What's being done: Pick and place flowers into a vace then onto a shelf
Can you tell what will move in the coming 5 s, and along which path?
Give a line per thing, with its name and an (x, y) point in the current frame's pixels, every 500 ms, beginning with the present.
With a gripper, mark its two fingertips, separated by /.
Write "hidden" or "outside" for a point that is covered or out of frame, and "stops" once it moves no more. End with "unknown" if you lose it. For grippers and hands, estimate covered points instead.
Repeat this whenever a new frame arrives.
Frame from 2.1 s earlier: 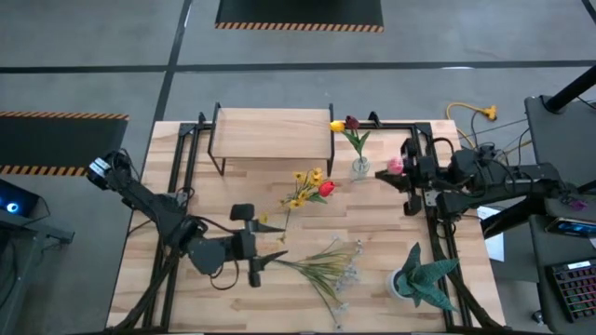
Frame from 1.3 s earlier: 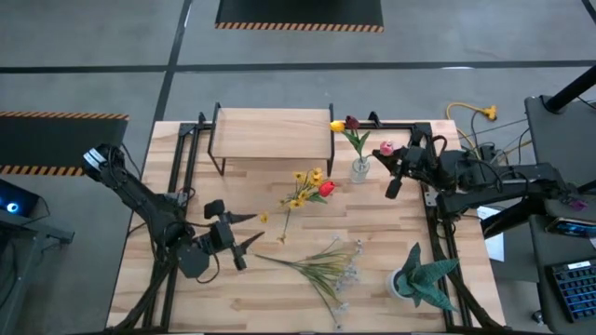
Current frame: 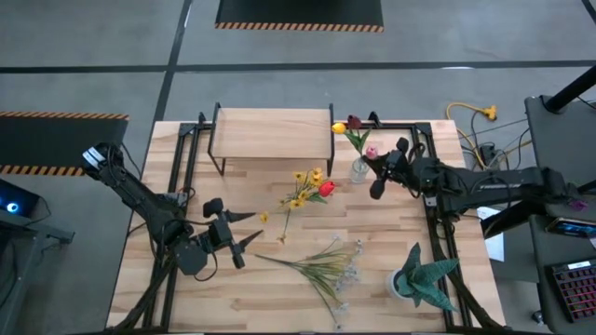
robot's left gripper: (255, 214)/(261, 229) (255, 214)/(261, 229) (255, 214)/(261, 229) (254, 211)/(261, 226) (256, 206)/(263, 221) (256, 206)/(263, 220) (256, 207)/(263, 221) (261, 217)/(266, 232) (268, 243)/(268, 259) (284, 275)/(282, 292) (302, 270)/(302, 287)
robot's right gripper: (363, 157)/(363, 157) (362, 156)/(365, 152) (373, 159)/(381, 147) (382, 199)/(379, 183) (382, 217)/(375, 201) (382, 216)/(376, 202) (379, 210)/(378, 207) stops

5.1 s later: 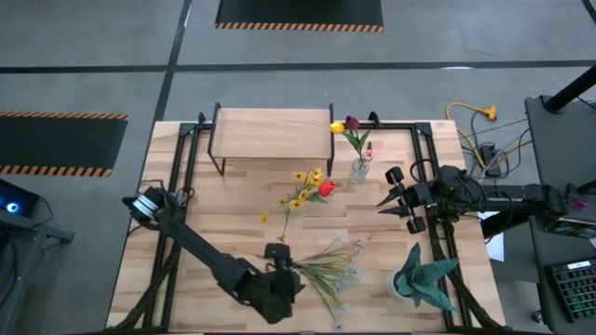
pale blue flower bunch: (322, 274) (322, 274) (321, 274) (321, 275) (341, 277) (359, 266) (372, 245) (374, 235) (376, 237) (378, 234) (378, 224)
robot's left gripper: (304, 268)/(305, 284) (297, 260)/(298, 274) (295, 257)/(296, 270) (295, 273)/(295, 273) (307, 267)/(307, 267) (323, 254)/(323, 254) (330, 234)/(330, 234) (333, 229)/(333, 229) (334, 228)/(334, 228) (335, 220)/(335, 220) (335, 220)/(336, 223)
robot's right gripper: (378, 211)/(377, 207) (378, 211)/(376, 207) (378, 211)/(377, 207) (378, 211)/(377, 207) (379, 211)/(377, 206) (386, 218)/(381, 206) (391, 236)/(381, 217) (362, 233)/(353, 213) (347, 238)/(337, 219) (352, 245)/(342, 228) (346, 235)/(346, 234)

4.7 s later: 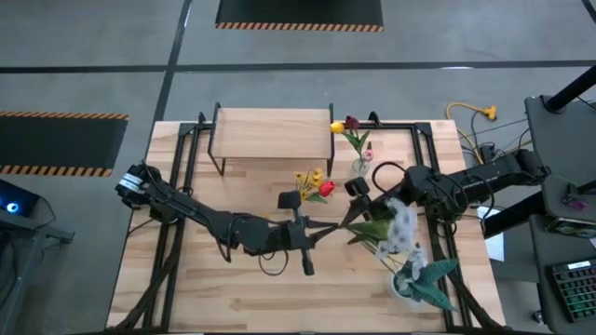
pale blue flower bunch: (378, 234) (377, 217) (405, 185) (412, 157) (406, 151) (408, 136) (396, 129) (386, 127) (380, 128) (384, 131) (392, 137)
robot's left gripper: (335, 219)/(335, 220) (328, 215)/(330, 227) (284, 207)/(285, 222) (237, 192)/(239, 205) (227, 190)/(227, 201) stops
robot's right gripper: (350, 243)/(343, 229) (347, 227)/(347, 227) (376, 193)/(376, 193) (390, 163)/(390, 163) (386, 156)/(386, 156) (386, 143)/(386, 143) (376, 138)/(377, 138) (372, 140)/(372, 140) (367, 145)/(367, 144) (366, 147)/(369, 143) (375, 150)/(383, 138)

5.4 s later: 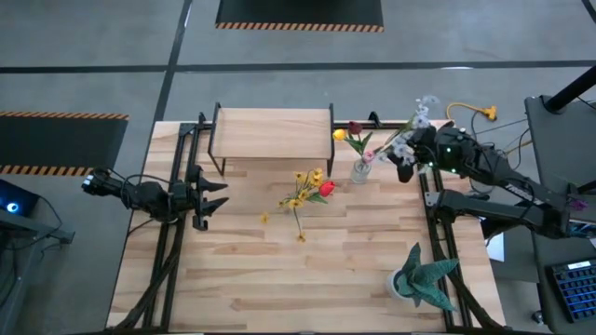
robot's left gripper: (229, 188)/(230, 199) (229, 188)/(230, 199) (229, 188)/(230, 199) (229, 188)/(230, 199) (229, 188)/(230, 198) (229, 187)/(230, 198) (228, 187)/(230, 197) (226, 182)/(228, 193) (231, 194)/(231, 205) (244, 200)/(245, 211) (271, 201)/(273, 212)
robot's right gripper: (385, 154)/(394, 142) (390, 158)/(399, 145) (403, 169)/(412, 157) (410, 175)/(418, 165) (391, 180)/(398, 170) (383, 179)/(390, 169) (372, 184)/(382, 173) (363, 185)/(374, 174) stops

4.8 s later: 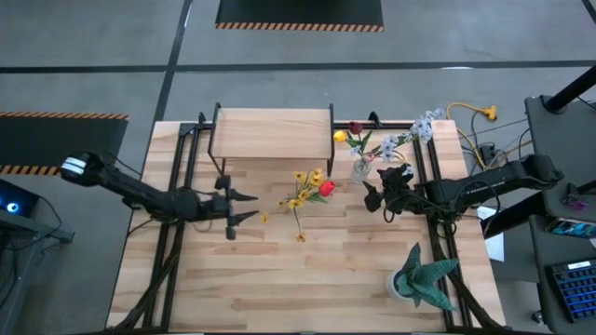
glass vase with yellow flowers and red tulip: (298, 198) (298, 198) (298, 198) (298, 198) (299, 198) (294, 192) (263, 149) (240, 115) (235, 106) stops
robot's left gripper: (258, 199)/(259, 210) (274, 188)/(279, 201) (286, 185)/(291, 204) (305, 192)/(306, 211) (304, 193)/(305, 208) (307, 188)/(309, 198) (270, 137)/(278, 145) (236, 109)/(245, 112) (228, 110)/(237, 111) (226, 110)/(238, 112) (221, 107)/(240, 112)

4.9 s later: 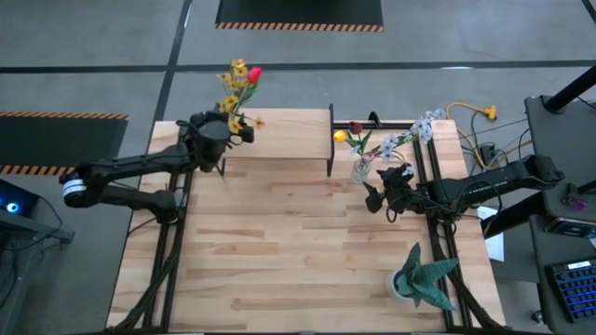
robot's left gripper: (222, 108)/(241, 112) (214, 111)/(233, 119) (252, 174)/(251, 190) (244, 191)/(242, 204) (242, 200)/(240, 210) (238, 200)/(236, 211) stops
robot's right gripper: (364, 183)/(376, 172) (364, 183)/(376, 172) (364, 183)/(376, 172) (363, 186)/(374, 174) (359, 184)/(370, 171) (359, 188)/(369, 174) (358, 191)/(366, 177) (353, 196)/(362, 181) (358, 175)/(372, 163) (357, 165)/(370, 155) (356, 163)/(366, 156)

